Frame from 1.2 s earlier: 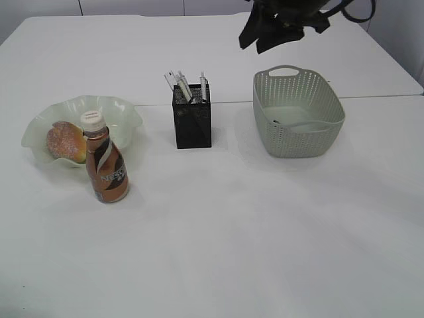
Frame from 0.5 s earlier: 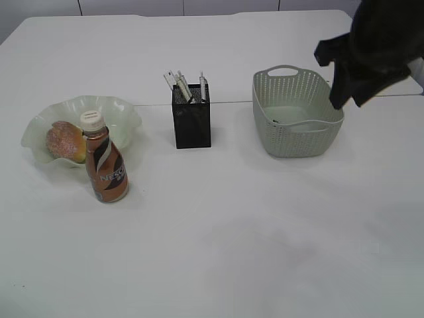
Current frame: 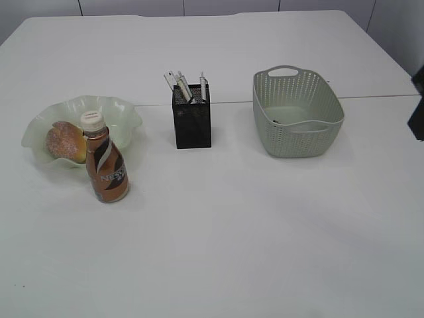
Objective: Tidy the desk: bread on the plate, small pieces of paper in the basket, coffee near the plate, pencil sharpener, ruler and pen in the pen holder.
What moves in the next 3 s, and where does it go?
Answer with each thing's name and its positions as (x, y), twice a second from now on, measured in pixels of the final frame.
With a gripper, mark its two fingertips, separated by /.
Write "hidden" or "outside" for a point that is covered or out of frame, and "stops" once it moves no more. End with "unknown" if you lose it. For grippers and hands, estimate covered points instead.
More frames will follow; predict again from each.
robot's right gripper: (416, 132)/outside outside outside stops

